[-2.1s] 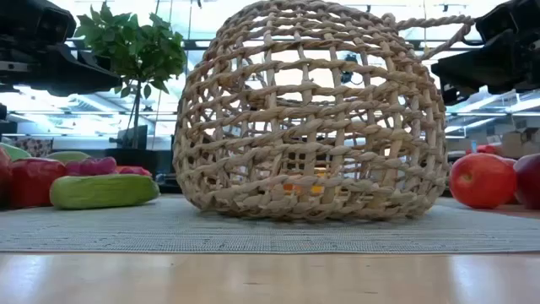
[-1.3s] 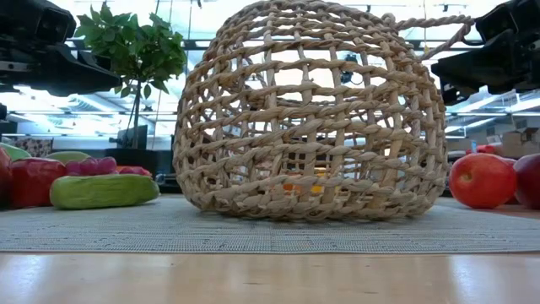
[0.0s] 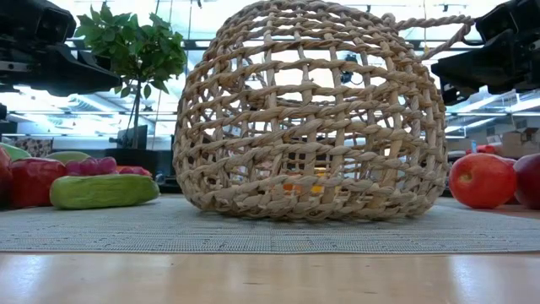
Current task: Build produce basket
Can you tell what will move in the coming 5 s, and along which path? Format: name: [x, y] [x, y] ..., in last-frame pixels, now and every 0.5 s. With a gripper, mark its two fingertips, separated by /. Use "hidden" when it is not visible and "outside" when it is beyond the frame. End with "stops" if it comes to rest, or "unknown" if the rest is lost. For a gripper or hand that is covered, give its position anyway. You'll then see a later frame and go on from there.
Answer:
robot's right gripper: [437, 66]/[431, 70] [430, 56]/[424, 59] [406, 49]/[406, 51] [412, 81]/[410, 86] [428, 87]/[426, 92] [450, 107]/[450, 111] [465, 61]/[463, 67] [502, 122]/[494, 124] [505, 127]/[481, 129] [498, 127]/[473, 129] [498, 127]/[473, 129]

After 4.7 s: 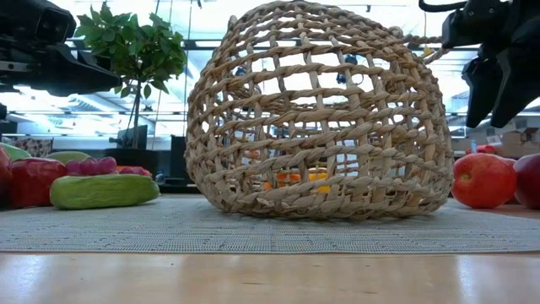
red apple: [483, 181] [483, 181] [483, 181] [483, 181] [483, 181] [483, 181] [483, 181] [483, 181] [483, 181] [484, 174] [486, 158]
robot's right gripper: [497, 127]/[472, 129] [498, 127]/[473, 129] [497, 127]/[473, 129] [497, 127]/[473, 129] [504, 143]/[481, 140] [487, 140]/[473, 137] [485, 140]/[472, 137] [489, 136]/[476, 134] [472, 123]/[471, 127] [466, 160]/[471, 157] [475, 187]/[479, 184]

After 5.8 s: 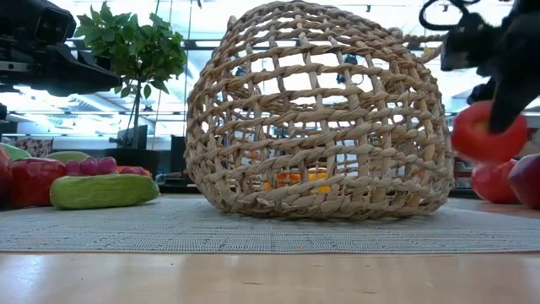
red apple: [489, 133] [469, 32] hidden hidden hidden hidden hidden hidden hidden hidden [289, 46]
robot's right gripper: [496, 130]/[480, 146] [504, 4]/[452, 68] outside outside outside outside outside outside outside outside/[303, 2] [282, 36]/[274, 43]

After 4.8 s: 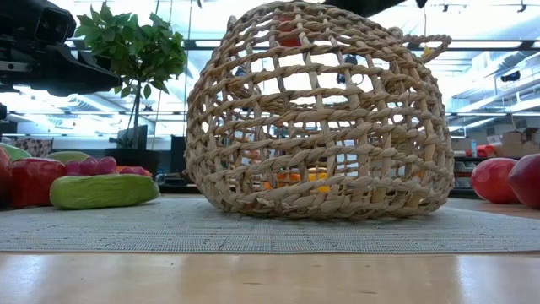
red apple: [294, 26] [281, 75] [280, 117] [298, 148] [308, 171] stops
yellow bell pepper: [318, 182] [318, 182] [318, 182] hidden hidden hidden hidden hidden hidden hidden [329, 182]
robot's right gripper: [295, 26]/[288, 34] [275, 72]/[261, 75] [288, 123]/[266, 127] [318, 145]/[291, 152] [312, 123]/[287, 134] [307, 40]/[295, 55] [360, 56]/[366, 65] [326, 109]/[330, 114] [312, 140]/[312, 144] [311, 152]/[307, 154] [320, 168]/[313, 166]

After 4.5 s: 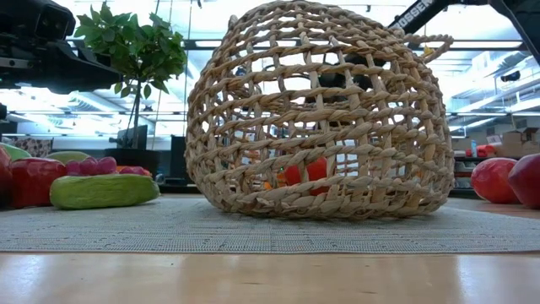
yellow bell pepper: hidden [329, 182] [329, 182] [337, 182] [339, 182] [323, 143] [302, 60] [292, 22] [287, 8] stops
robot's right gripper: [311, 152]/[307, 154] [320, 168]/[313, 166] [326, 167]/[311, 162] [334, 184]/[317, 175] [339, 185]/[324, 177] [324, 151]/[317, 148] [288, 37]/[293, 58] outside/[286, 14] outside/[282, 1] outside outside

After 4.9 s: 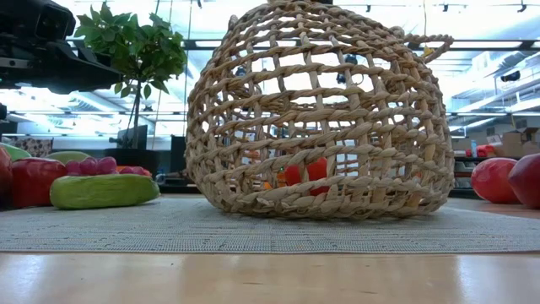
yellow bell pepper: [287, 8] hidden hidden hidden hidden hidden hidden hidden [289, 6] [291, 24] [290, 64]
robot's right gripper: outside outside outside outside outside outside outside outside outside outside/[288, 29] [274, 48]/[282, 76]

